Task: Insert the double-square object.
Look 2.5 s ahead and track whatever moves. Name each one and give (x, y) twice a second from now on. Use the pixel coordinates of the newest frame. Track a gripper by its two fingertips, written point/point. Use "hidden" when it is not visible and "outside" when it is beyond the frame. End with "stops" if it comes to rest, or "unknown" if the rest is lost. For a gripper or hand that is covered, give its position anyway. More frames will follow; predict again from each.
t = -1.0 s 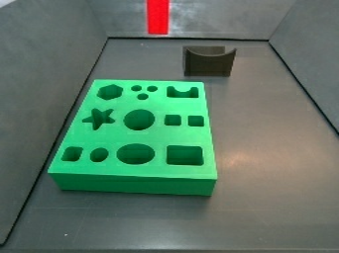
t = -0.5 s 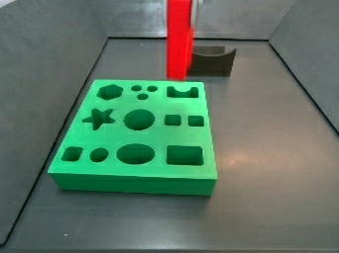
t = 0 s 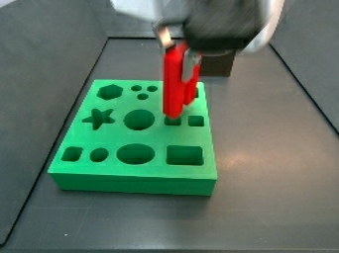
red double-square peg: (181, 79) (184, 89) (185, 90) (190, 93) (192, 101) (192, 110)
gripper: (188, 77)/(167, 69) (184, 90)/(170, 78) (180, 91)/(173, 77) (180, 92)/(181, 78) (180, 95)/(180, 81) (188, 116)/(186, 102)

